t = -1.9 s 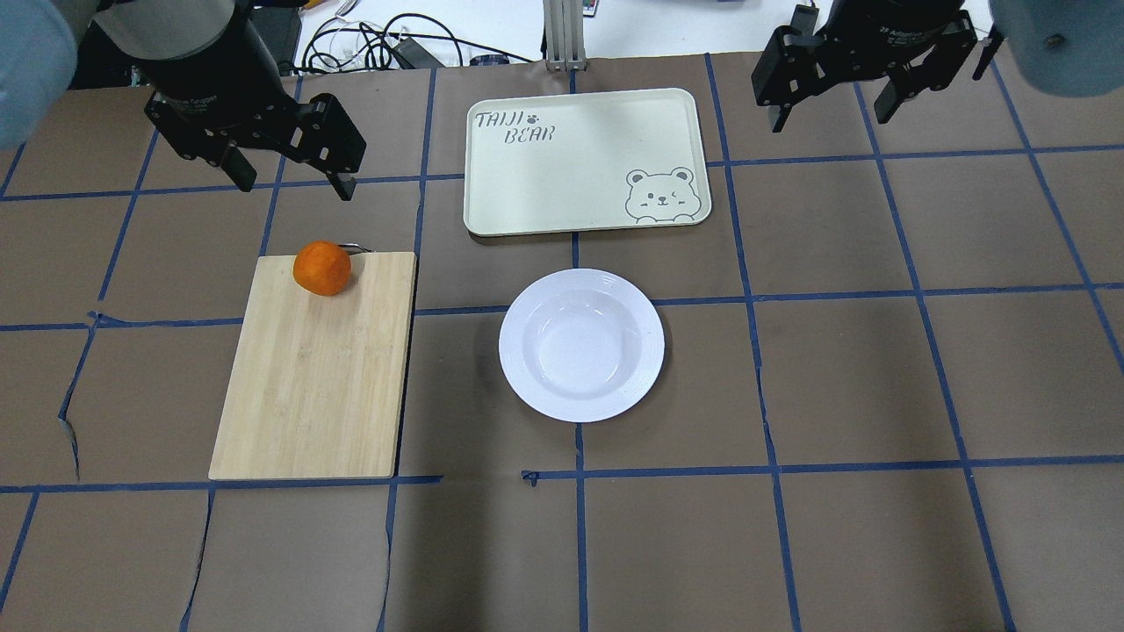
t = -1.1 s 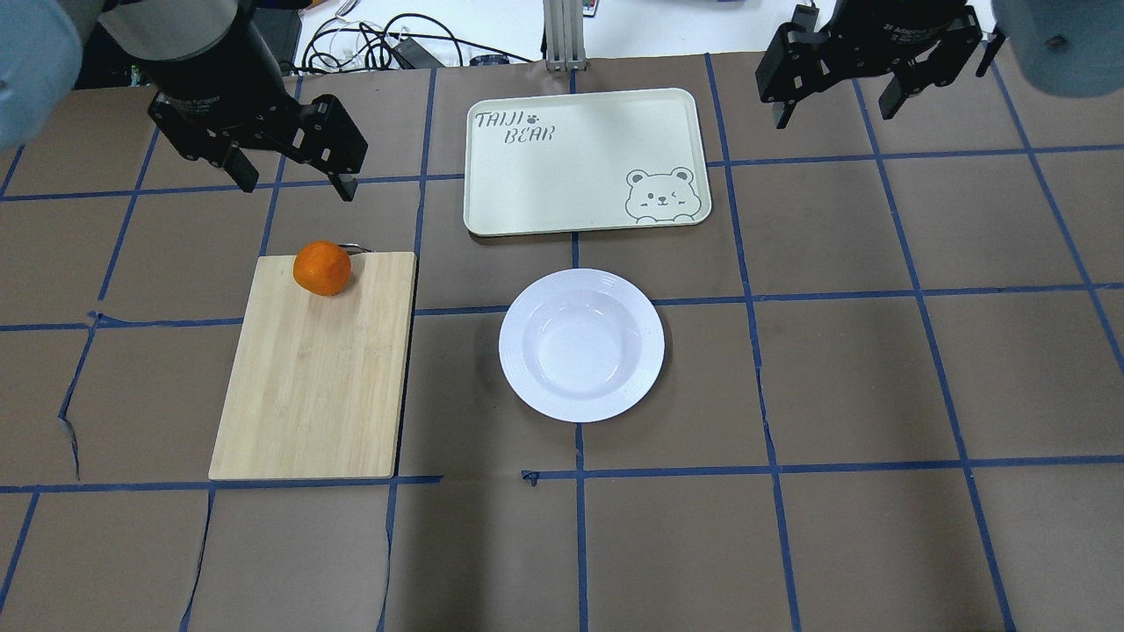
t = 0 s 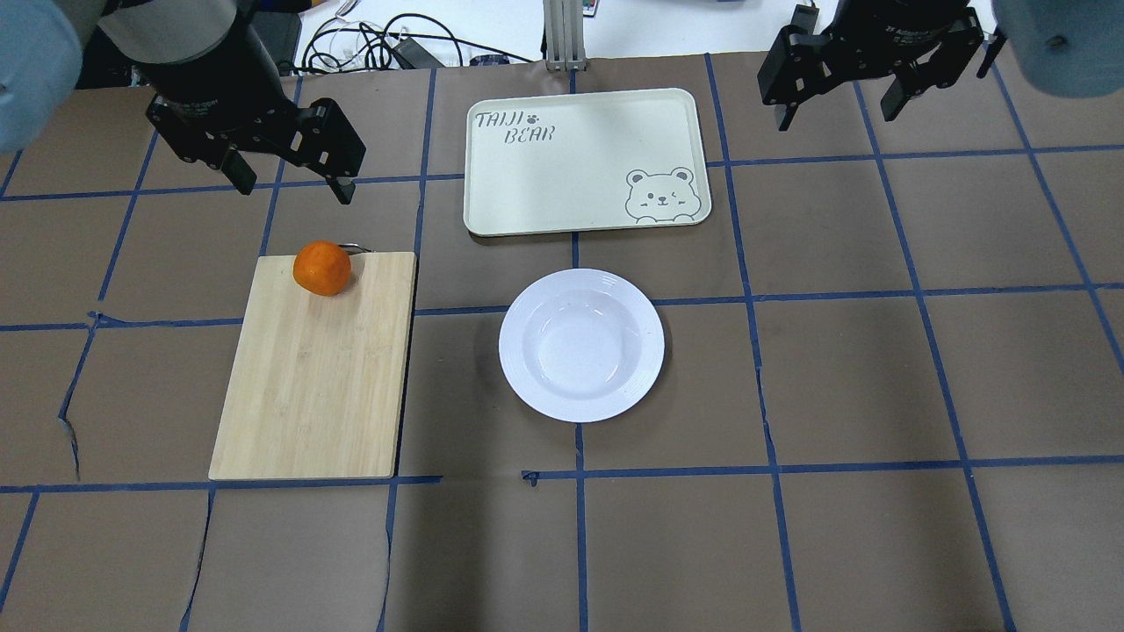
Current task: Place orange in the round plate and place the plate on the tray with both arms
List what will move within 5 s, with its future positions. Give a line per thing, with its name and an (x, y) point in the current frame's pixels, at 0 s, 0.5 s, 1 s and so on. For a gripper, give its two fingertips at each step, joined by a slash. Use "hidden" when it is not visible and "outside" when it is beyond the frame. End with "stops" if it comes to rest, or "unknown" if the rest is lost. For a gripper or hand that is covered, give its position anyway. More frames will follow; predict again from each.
orange: (321, 267) (321, 267) (321, 267) (321, 267) (321, 267) (321, 267) (321, 267) (320, 265) (368, 254) (478, 279) (555, 326)
robot's left gripper: (255, 188)/(345, 195) (255, 190)/(345, 197) (253, 188)/(343, 195) (266, 185)/(350, 193) (302, 203)/(374, 211) (309, 234)/(369, 244) (287, 256)/(343, 273) (303, 265)/(346, 277) (344, 251)/(391, 258) (457, 280)/(508, 276) (547, 338)/(594, 321)
robot's right gripper: (784, 122)/(881, 114) (784, 126)/(881, 117) (782, 130)/(879, 122) (782, 134)/(878, 125) (782, 134)/(879, 126) (782, 138)/(878, 130) (781, 143)/(877, 135) stops

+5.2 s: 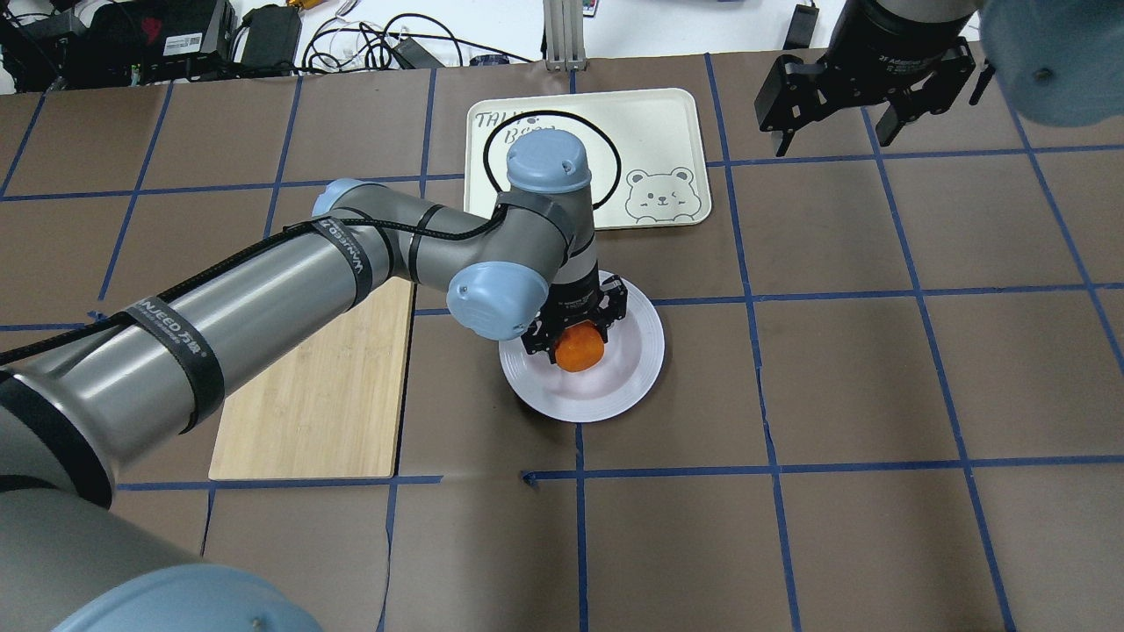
orange: (578, 346) (594, 331) (591, 332) (590, 334) (588, 335) (585, 335) (582, 335) (580, 335) (584, 334) (574, 316) (560, 294)
round white plate: (581, 344) (581, 344) (581, 344) (581, 344) (581, 344) (581, 344) (581, 344) (581, 344) (576, 344) (576, 328) (578, 308)
robot's left gripper: (554, 354)/(600, 335) (540, 319)/(600, 294) (472, 237)/(546, 220) (409, 195)/(499, 191) (361, 212)/(448, 214) (322, 205)/(408, 207) (306, 190)/(395, 193) (292, 186)/(381, 190) stops
robot's right gripper: (781, 148)/(876, 140) (781, 147)/(876, 140) (750, 151)/(836, 154) (699, 210)/(768, 222) (655, 295)/(714, 312) (622, 328)/(679, 342) (613, 336)/(669, 350) (612, 341)/(663, 355) (619, 349)/(646, 357) (624, 350)/(636, 354) (626, 323)/(631, 325)

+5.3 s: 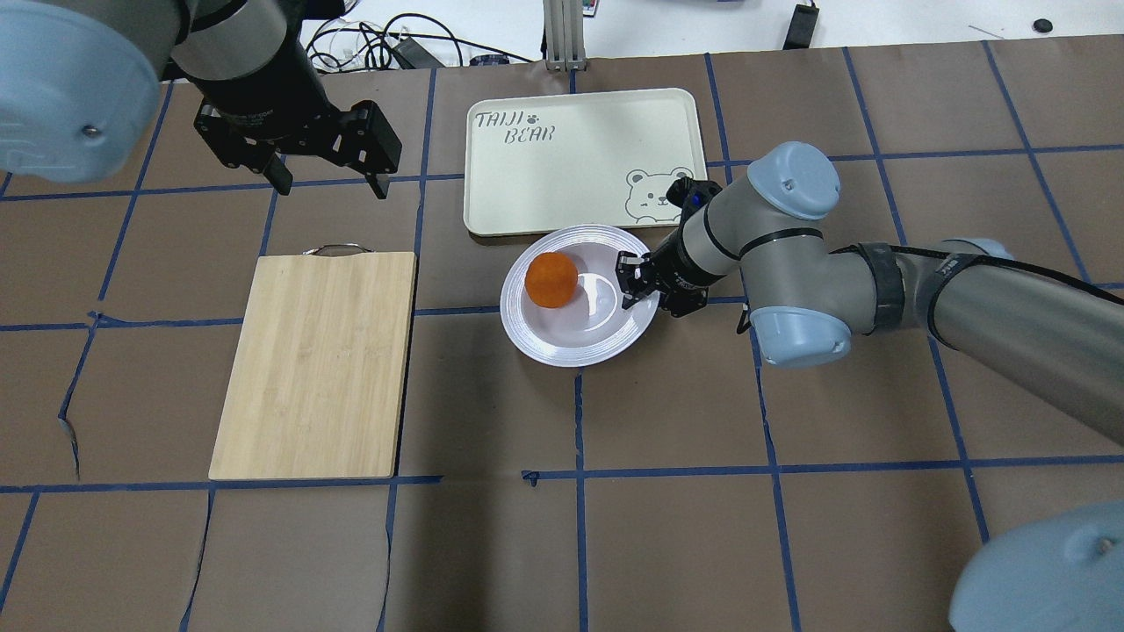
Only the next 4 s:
orange: (551, 279) (551, 204) (551, 135) (563, 134) (575, 132) (584, 134) stops
round white plate: (580, 295) (580, 215) (580, 142) (584, 145) stops
robot's right gripper: (627, 303)/(631, 304) (628, 221)/(631, 223) (622, 155)/(625, 157) (625, 158)/(628, 160) (640, 143)/(662, 155) (686, 115)/(742, 131) (738, 121)/(813, 129) (783, 136)/(876, 127) (786, 151)/(879, 140)

